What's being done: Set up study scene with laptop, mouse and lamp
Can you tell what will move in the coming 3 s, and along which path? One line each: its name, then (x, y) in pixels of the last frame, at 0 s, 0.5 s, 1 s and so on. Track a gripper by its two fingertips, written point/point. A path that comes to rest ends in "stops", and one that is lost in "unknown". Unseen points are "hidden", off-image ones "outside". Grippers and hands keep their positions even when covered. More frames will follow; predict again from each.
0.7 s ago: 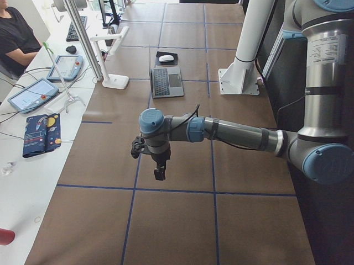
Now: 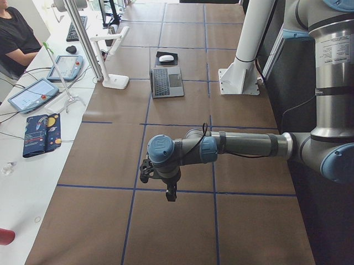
robot's left gripper: (174, 197)/(176, 176) (172, 198)/(174, 178) (166, 199)/(169, 179) (161, 199)/(164, 178) (161, 202)/(164, 181) stops

